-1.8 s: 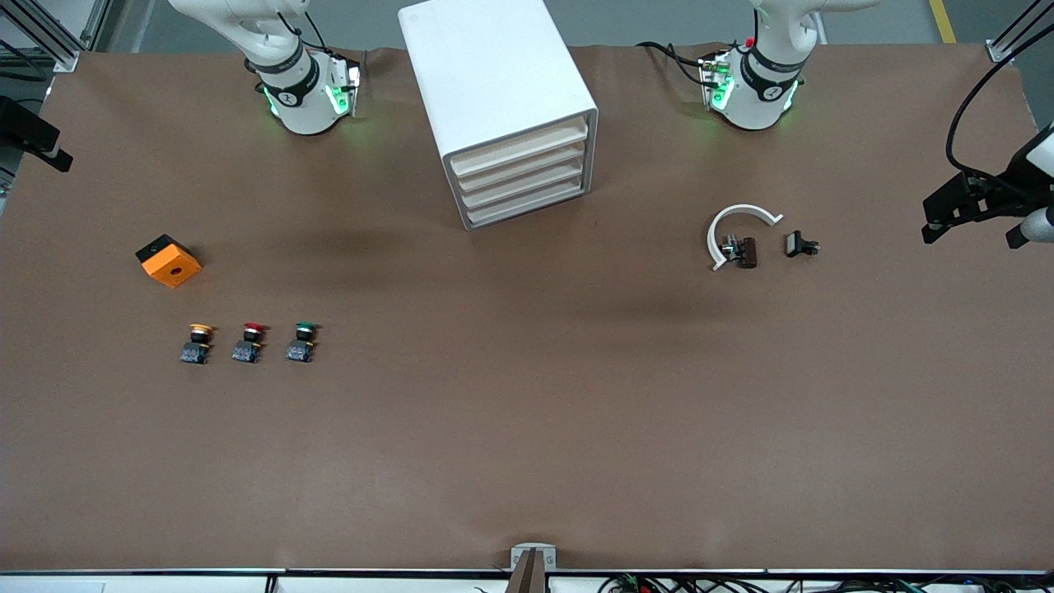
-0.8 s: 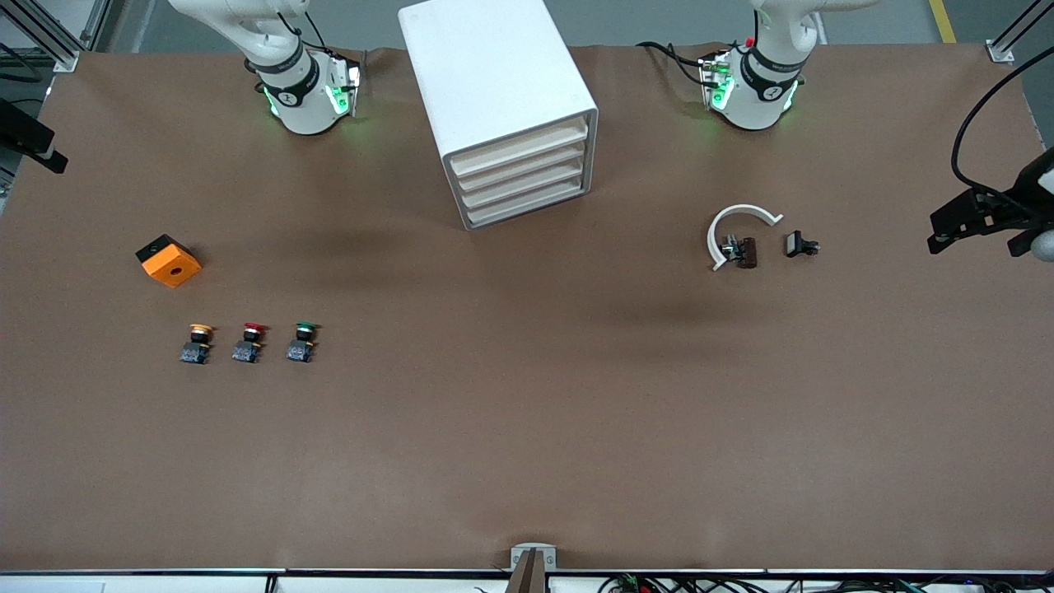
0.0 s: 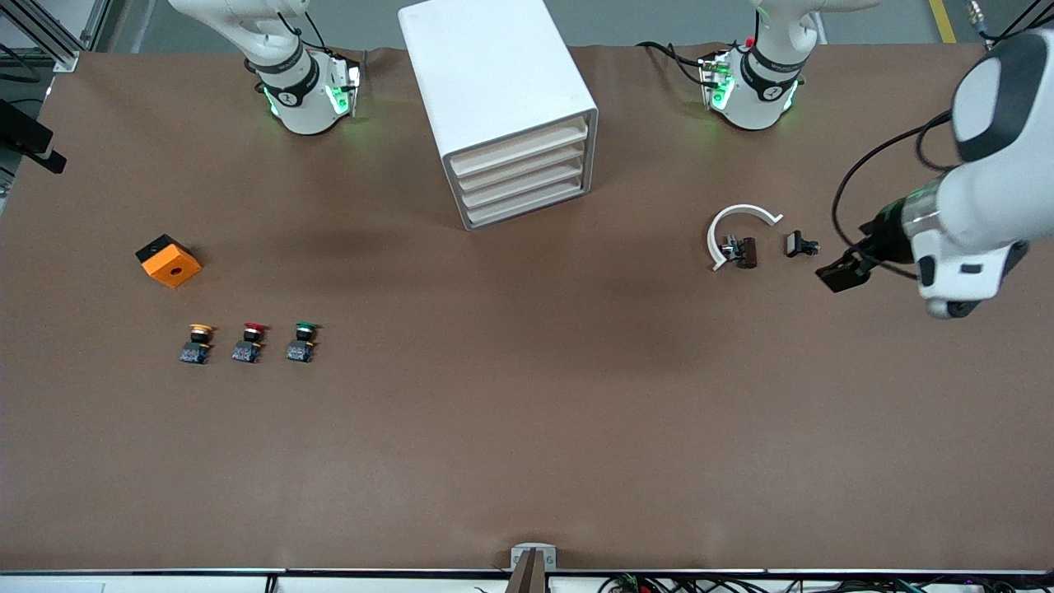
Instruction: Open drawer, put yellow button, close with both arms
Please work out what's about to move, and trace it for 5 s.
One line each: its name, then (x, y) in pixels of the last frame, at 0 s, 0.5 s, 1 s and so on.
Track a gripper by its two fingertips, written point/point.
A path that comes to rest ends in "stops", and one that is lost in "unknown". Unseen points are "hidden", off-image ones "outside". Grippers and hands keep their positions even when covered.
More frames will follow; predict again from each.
robot's left gripper: (823, 275)/(863, 234) (786, 281)/(810, 230) (767, 263)/(782, 209) (706, 239)/(722, 190) (642, 207)/(664, 164) (617, 210)/(635, 172) (596, 212)/(607, 177) (572, 208)/(578, 175) (559, 192)/(562, 171) (539, 174)/(540, 153) (532, 164)/(532, 145)
robot's right gripper: outside/(63, 167) outside/(58, 166) outside/(54, 170) (8, 218)/(74, 226) (7, 251)/(70, 261) (32, 296)/(87, 307) (97, 319)/(144, 329) (128, 341)/(172, 349) (158, 342)/(199, 350) (168, 343)/(209, 350) (179, 346)/(209, 351)

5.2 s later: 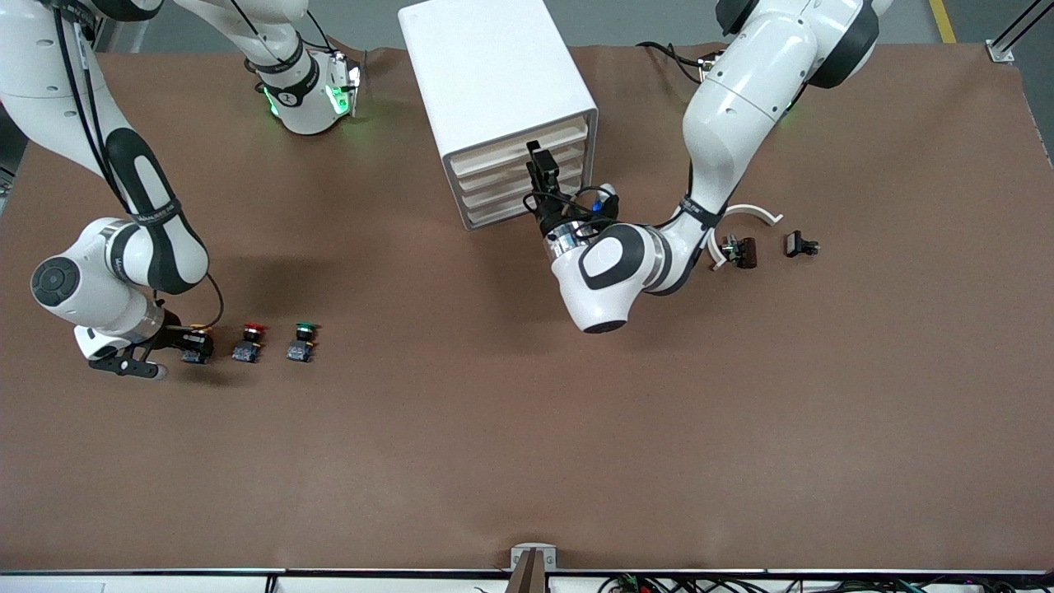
yellow push button: (196, 343) (192, 340) (189, 337) (226, 324) (279, 308) (331, 292) (402, 251) (476, 201) (518, 170) (543, 162) (559, 167)
white cabinet drawer: (504, 102) (504, 102) (504, 102) (514, 117) (527, 137) (541, 157) (541, 167) (535, 171) stops
robot's left gripper: (530, 160)/(530, 142) (527, 148)/(526, 142) (527, 148)/(527, 143) (543, 171)/(542, 166) (568, 201)/(567, 197) (571, 204)/(570, 199) (570, 204)/(569, 200) (587, 210)/(586, 201) (592, 221)/(590, 199) (605, 240)/(602, 209) (629, 257)/(628, 220)
robot's right gripper: (186, 348)/(206, 351) (184, 352)/(201, 355) (176, 343)/(194, 349) (193, 323)/(210, 333) (220, 305)/(238, 318) (313, 287)/(325, 306) (396, 252)/(405, 273) (468, 197)/(475, 218) (511, 164)/(517, 184) (535, 157)/(539, 176) (553, 159)/(556, 177)

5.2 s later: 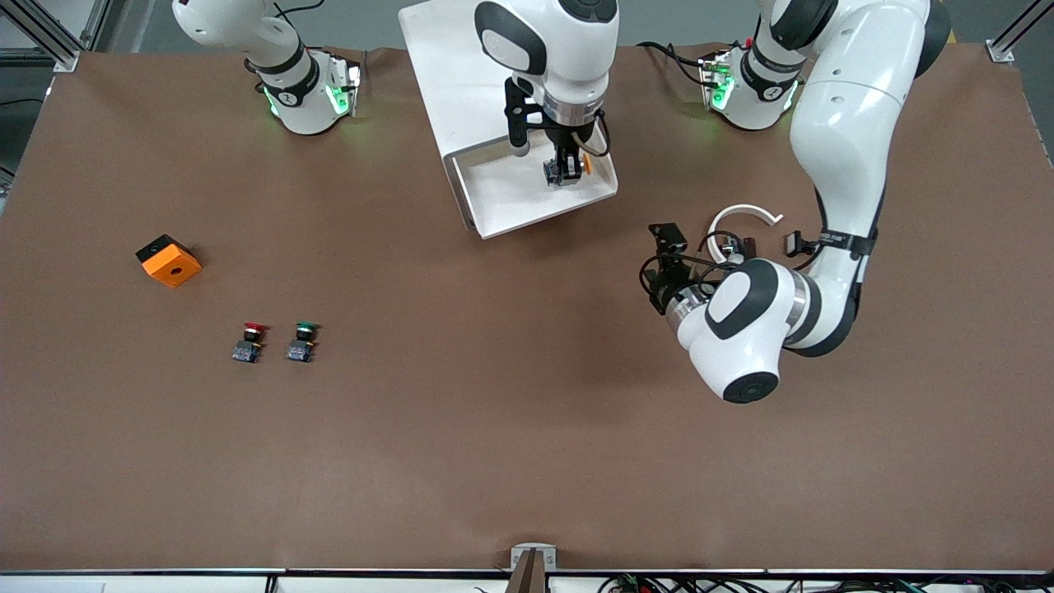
white cabinet drawer: (532, 168) (532, 168) (532, 168) (532, 168) (532, 168) (532, 168) (532, 168) (532, 168) (532, 168) (529, 164) (522, 145)
robot's left gripper: (648, 268)/(652, 227) (707, 299)/(729, 255) (743, 332)/(776, 291) (737, 361)/(775, 325) (727, 357)/(775, 336) (694, 329)/(745, 314) (610, 312)/(658, 296) (546, 282)/(593, 268) (519, 263)/(565, 249) (496, 238)/(541, 224) (484, 221)/(528, 206)
robot's right gripper: (560, 166)/(562, 184) (568, 176)/(570, 194) (559, 162)/(569, 199) (514, 165)/(545, 204) (427, 223)/(476, 251) (273, 291)/(334, 301) (97, 304)/(162, 307) (42, 272)/(112, 274) (34, 265)/(104, 267) (36, 255)/(105, 257) (1, 238)/(74, 242)

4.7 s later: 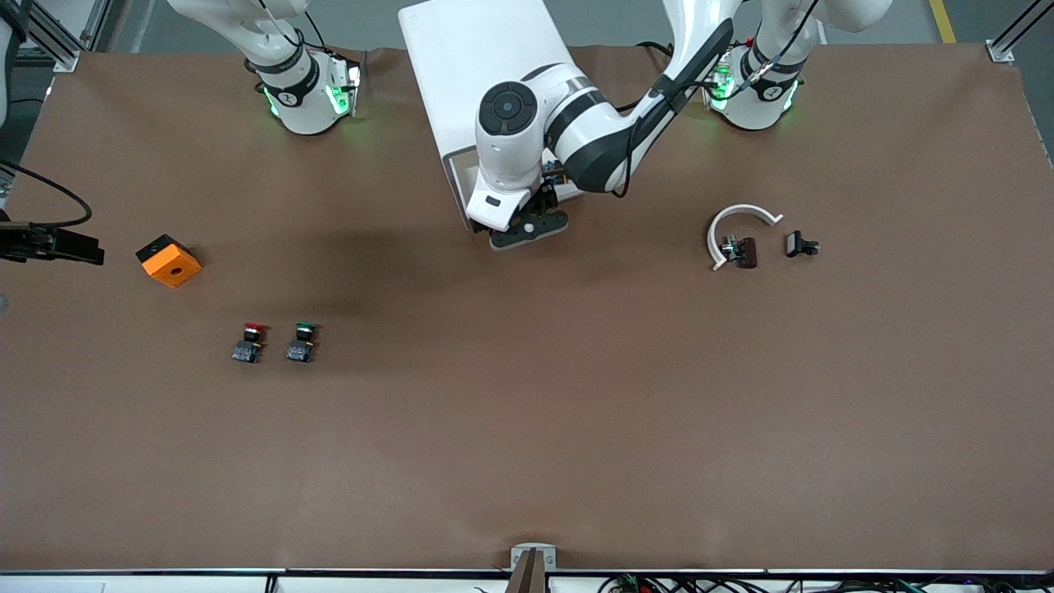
white cabinet drawer: (527, 158) (518, 137) (510, 118) (506, 107) stops
robot's left gripper: (491, 231)/(535, 216) (478, 212)/(521, 197) (469, 198)/(513, 184) (465, 189)/(508, 176) (465, 191)/(509, 177) (490, 235)/(533, 217) (554, 286)/(601, 270) (727, 331)/(780, 321) (909, 297)/(971, 294) (953, 246)/(1026, 242) (940, 217)/(1014, 216)
robot's right gripper: (29, 253)/(100, 256) outside/(56, 231) outside/(60, 216) outside/(71, 201) (14, 193)/(81, 195) (18, 188)/(84, 192) (33, 187)/(97, 192) (32, 185)/(96, 191) (7, 183)/(73, 187) stops

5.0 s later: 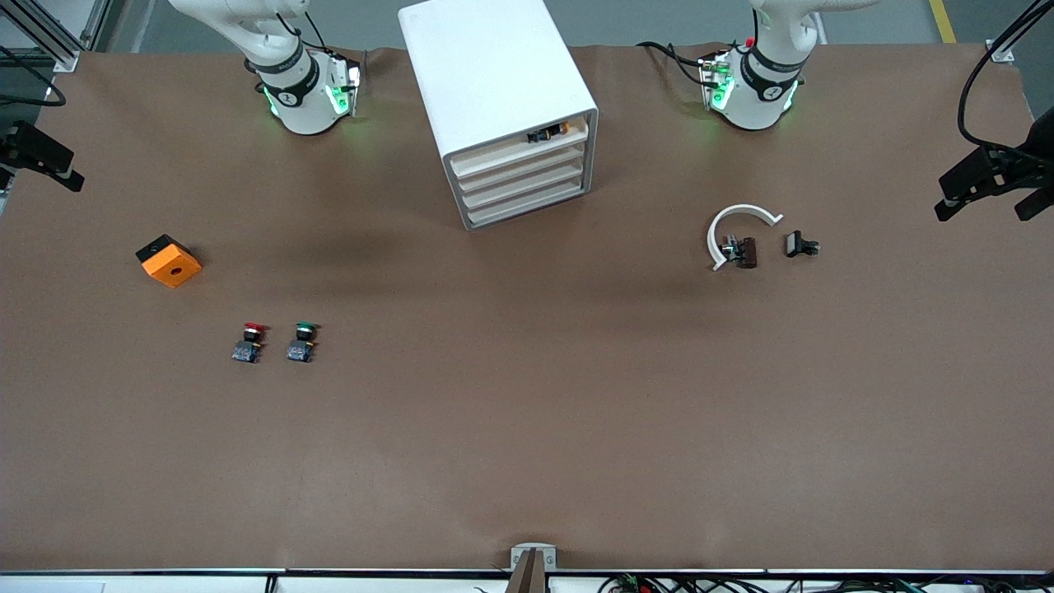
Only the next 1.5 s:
robot's left gripper: (940, 217)/(1014, 216) (935, 206)/(1009, 206) (918, 200)/(991, 201) (912, 209)/(984, 210)

